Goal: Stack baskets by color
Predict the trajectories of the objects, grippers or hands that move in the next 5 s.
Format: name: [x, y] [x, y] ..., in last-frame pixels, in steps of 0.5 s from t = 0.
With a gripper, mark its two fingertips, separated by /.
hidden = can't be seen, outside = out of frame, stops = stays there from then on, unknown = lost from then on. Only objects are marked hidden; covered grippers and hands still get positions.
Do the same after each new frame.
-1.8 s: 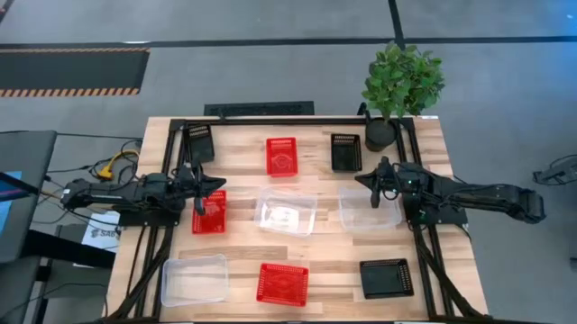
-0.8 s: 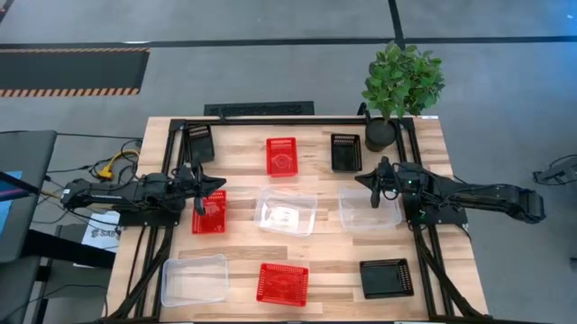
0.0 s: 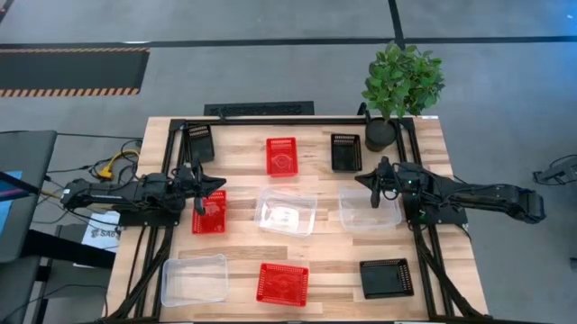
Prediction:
black plastic basket: [346, 153] [346, 153] [346, 153] [346, 153] [346, 153] [346, 153] [346, 153] [346, 153] [346, 153] [343, 151] [323, 141]
robot's left gripper: [227, 182]/[227, 182] [227, 180]/[227, 180] [219, 169]/[219, 169] [210, 159]/[210, 161] [218, 149]/[222, 158] [200, 127]/[212, 135] [201, 133]/[212, 140] [209, 137]/[220, 144] stops
robot's right gripper: [354, 179]/[355, 178] [354, 179]/[354, 177] [354, 169]/[354, 168] [353, 162]/[353, 160] [346, 162]/[348, 152] [342, 163]/[352, 152] [350, 158]/[363, 151] [355, 161]/[369, 154] [352, 165]/[365, 161] [355, 160]/[355, 160] [338, 145]/[339, 145]

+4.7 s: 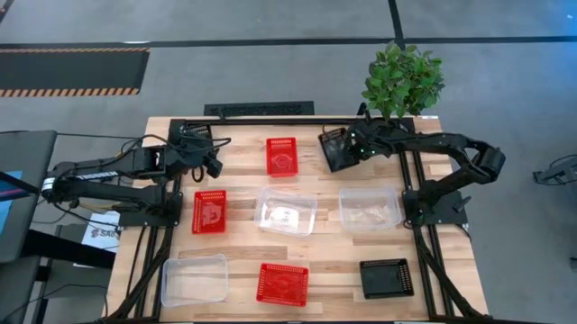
black plastic basket: [339, 149] [312, 135] [273, 130] [231, 128] [208, 130] [204, 132] [206, 124] stops
robot's left gripper: [208, 140]/[219, 148] [208, 140]/[219, 148] [204, 140]/[215, 147] [197, 139]/[207, 145] [194, 139]/[204, 145] [196, 137]/[207, 140] [189, 127]/[203, 128] [193, 127]/[207, 128] [193, 126]/[198, 126] [193, 125]/[193, 125] [192, 125]/[192, 125]
robot's right gripper: [350, 154]/[351, 154] [325, 139]/[326, 139] [284, 133]/[284, 133] [242, 130]/[242, 129] [219, 134]/[219, 134] [219, 133]/[219, 133] [221, 128]/[221, 128] [222, 126]/[222, 126] [223, 126]/[223, 126] [221, 128]/[222, 128] [218, 131]/[223, 128]

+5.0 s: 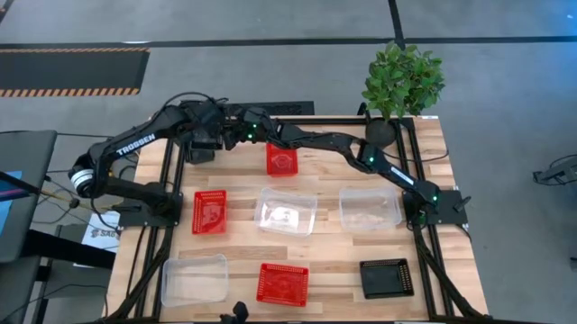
black plastic basket: [206, 126] [206, 121] [200, 130] [198, 138] [199, 142] stops
robot's left gripper: [192, 125]/[192, 125] [192, 120]/[192, 120] [180, 133]/[180, 133] [183, 135]/[183, 135] [183, 139]/[185, 139] [180, 135]/[189, 135] [192, 133]/[200, 134] [188, 134]/[195, 134] [182, 132]/[189, 134] [183, 136]/[190, 137] [181, 150]/[188, 151]
robot's right gripper: [218, 131]/[223, 128] [220, 128]/[227, 123] [243, 116]/[248, 105] [272, 108]/[276, 94] [273, 108]/[277, 94] [273, 107]/[277, 93] [279, 108]/[283, 94] [281, 104]/[286, 91] [282, 107]/[287, 94] stops

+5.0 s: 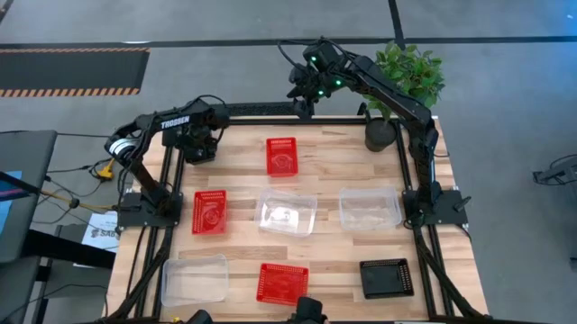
robot's left gripper: [181, 150]/[188, 151] [184, 151]/[184, 151] [185, 147]/[185, 147] [193, 150]/[193, 150] [188, 148]/[195, 149] [197, 133]/[212, 138] [229, 136]/[239, 145] [255, 163]/[259, 177] [272, 180]/[270, 196] stops
robot's right gripper: [283, 111]/[287, 98] [282, 114]/[286, 100] [282, 114]/[286, 100] [284, 116]/[287, 102] [283, 115]/[287, 102] [284, 115]/[288, 102] [302, 132]/[305, 118] [326, 162]/[332, 145] [358, 214]/[372, 204] [387, 261]/[391, 243] [379, 270]/[380, 252]

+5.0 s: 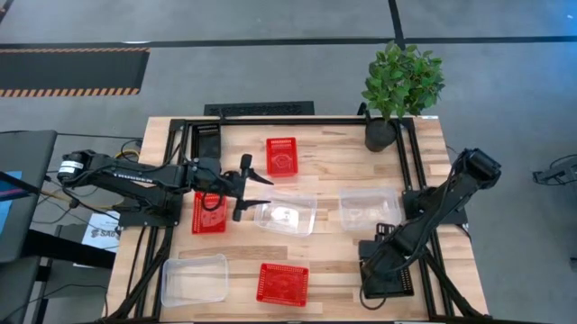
clear plastic container: [370, 208] [370, 208] [370, 208] [370, 208] [373, 195] [344, 174] [301, 181] [288, 196] [292, 206] [297, 211] [294, 213]
robot's left gripper: [274, 184]/[271, 201] [273, 182]/[272, 198] [264, 173]/[265, 188] [259, 174]/[259, 189] [255, 168]/[257, 183] [243, 158]/[246, 174] [237, 151]/[242, 166] [222, 144]/[228, 159] stops
robot's right gripper: [379, 270]/[380, 252] [377, 266]/[377, 248] [367, 236]/[366, 218] [367, 228]/[367, 213] [368, 214]/[368, 213] [338, 193]/[338, 193] [290, 204]/[290, 204] [276, 221]/[276, 221] [281, 229]/[281, 229] [292, 233]/[292, 233] [288, 235]/[288, 231]

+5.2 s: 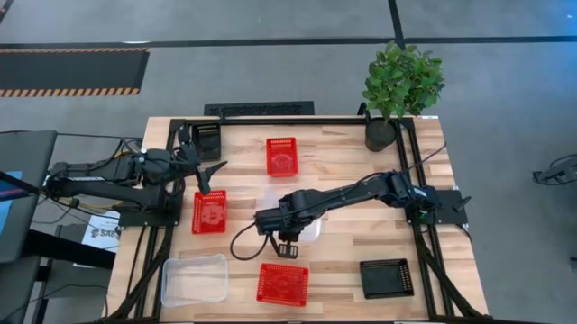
robot's left gripper: [221, 147]/[227, 161] [221, 148]/[227, 162] [221, 148]/[227, 162] [221, 148]/[227, 162] [221, 149]/[226, 163] [221, 153]/[227, 166] [229, 176]/[232, 189] [213, 207]/[213, 221] [210, 221]/[210, 235] [212, 225]/[212, 238] [211, 229]/[211, 231]
robot's right gripper: [287, 235]/[287, 229] [312, 237]/[312, 233] [329, 221]/[329, 221] [323, 210]/[323, 210] [311, 197]/[311, 196] [319, 193]/[319, 193] [327, 208]/[327, 208] stops

